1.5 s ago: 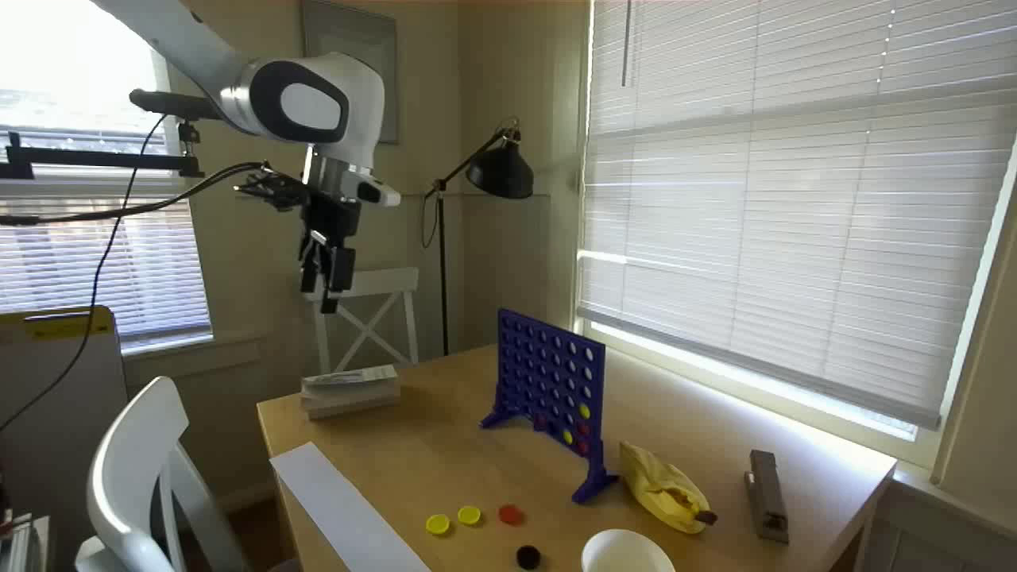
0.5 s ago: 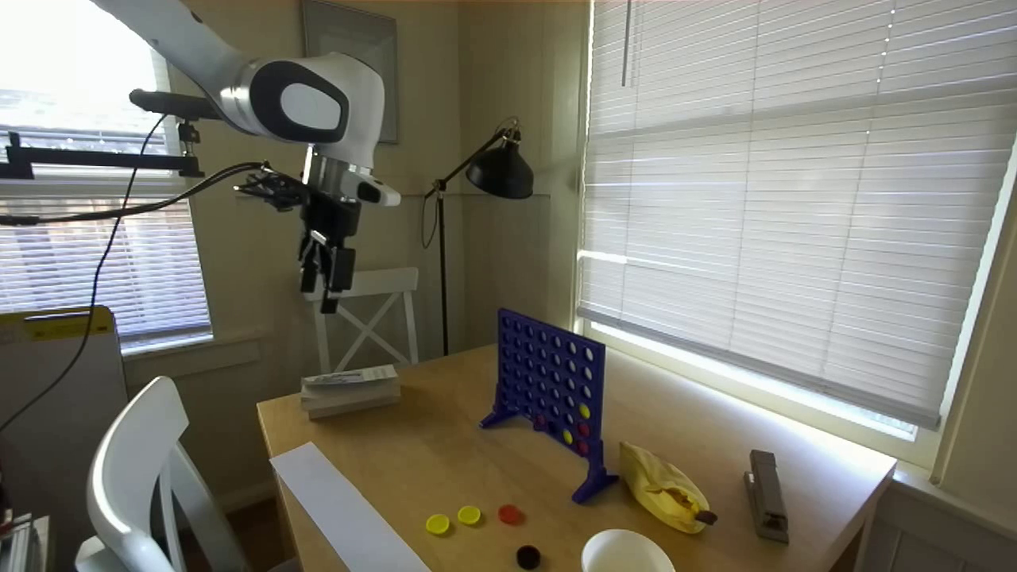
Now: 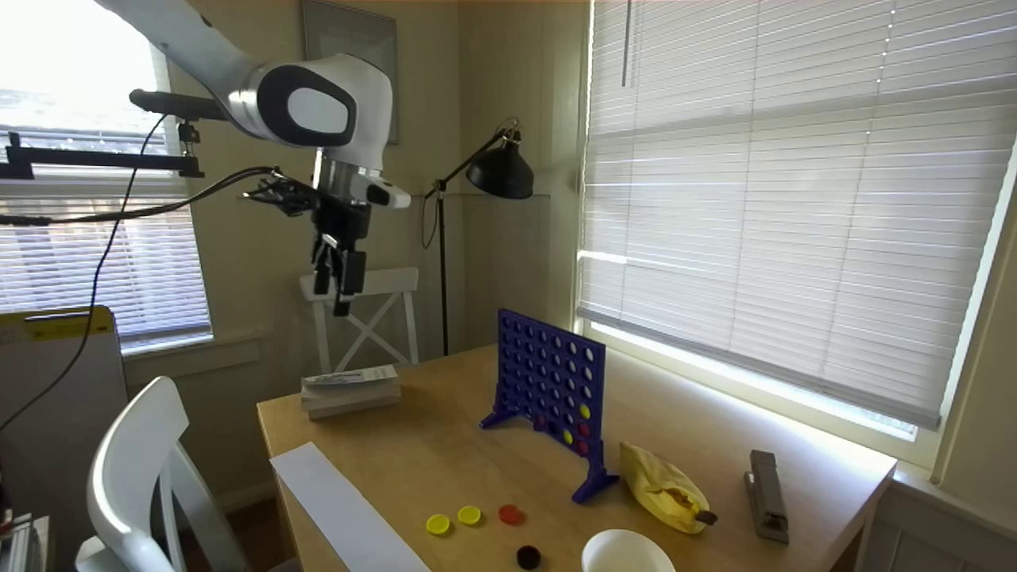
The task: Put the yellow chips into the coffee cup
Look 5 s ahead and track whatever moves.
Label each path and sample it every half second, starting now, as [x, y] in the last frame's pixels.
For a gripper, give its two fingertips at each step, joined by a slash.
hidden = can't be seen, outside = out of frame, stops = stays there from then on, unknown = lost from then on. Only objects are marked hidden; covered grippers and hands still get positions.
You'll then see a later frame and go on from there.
gripper: [343, 315]/[325, 295] [405, 379]/[395, 353] [420, 440]/[425, 411] [427, 445]/[430, 415] [454, 508]/[459, 473] [471, 522]/[475, 484] [468, 520]/[473, 481] [467, 525]/[473, 488] [469, 527]/[473, 498] [472, 519]/[475, 503] [462, 515]/[471, 496]

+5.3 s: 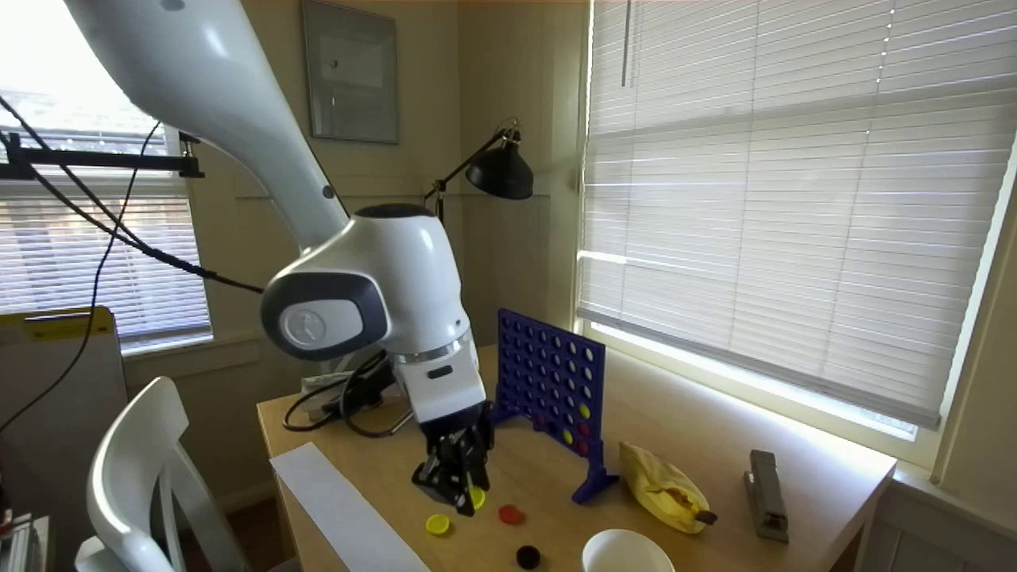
yellow chip: [474, 496] hidden hidden [601, 510] hidden hidden hidden hidden hidden hidden hidden
gripper: [467, 512]/[481, 490] outside outside [590, 558]/[602, 523] [611, 536]/[619, 504] outside/[653, 547] [646, 566]/[650, 534] outside/[657, 499] [549, 480]/[547, 415] [444, 424]/[435, 381] [406, 477]/[392, 433]

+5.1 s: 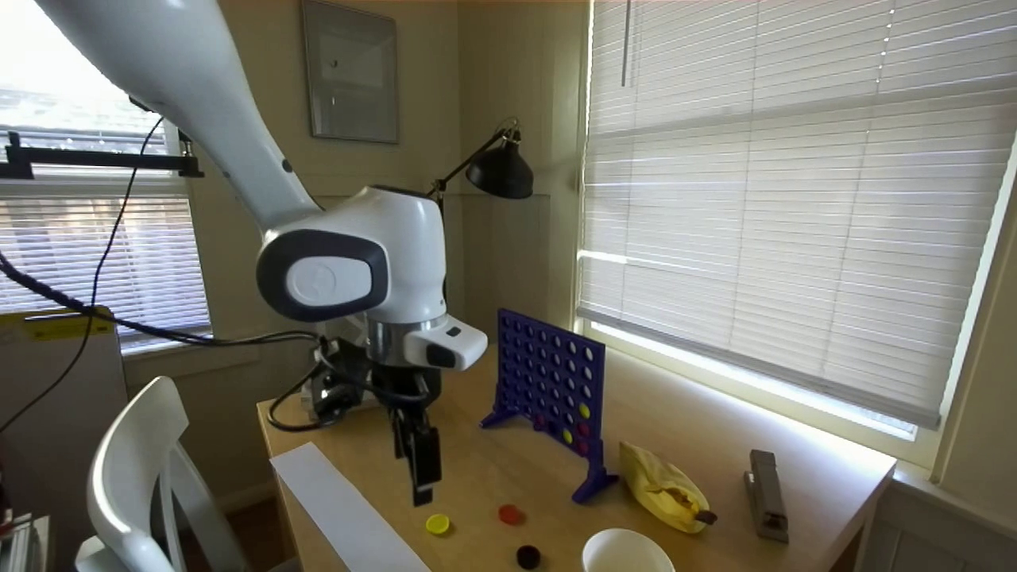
yellow chip: [437, 524] [437, 524] [437, 524] [437, 524] [437, 524] [437, 524] [437, 524] [444, 524] [494, 516] [544, 500] [576, 492]
gripper: [422, 500]/[405, 458] [477, 540]/[457, 499] [463, 509]/[438, 475] [442, 509]/[414, 476] [447, 529]/[416, 493] [449, 535]/[422, 503] [447, 536]/[426, 510] [449, 532]/[438, 518] [500, 525]/[491, 508] [565, 519]/[558, 496] [574, 506]/[569, 484]

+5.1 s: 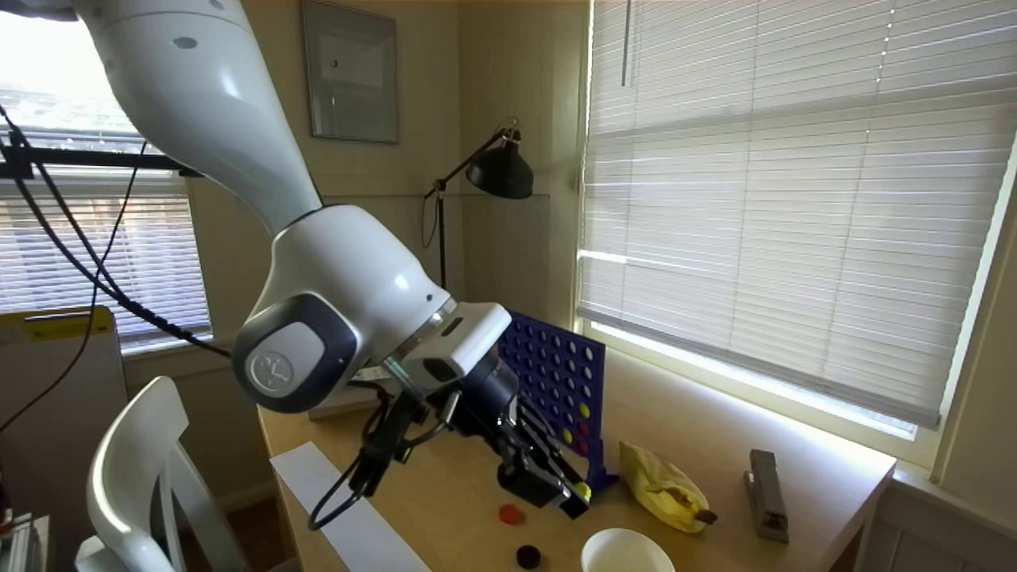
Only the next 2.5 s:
yellow chip: [578, 493] [608, 497] [623, 520] hidden hidden hidden
gripper: [578, 508]/[574, 485] [609, 509]/[603, 486] [625, 533]/[618, 510] [633, 569]/[623, 530] [620, 518]/[602, 463] [499, 478]/[486, 433]

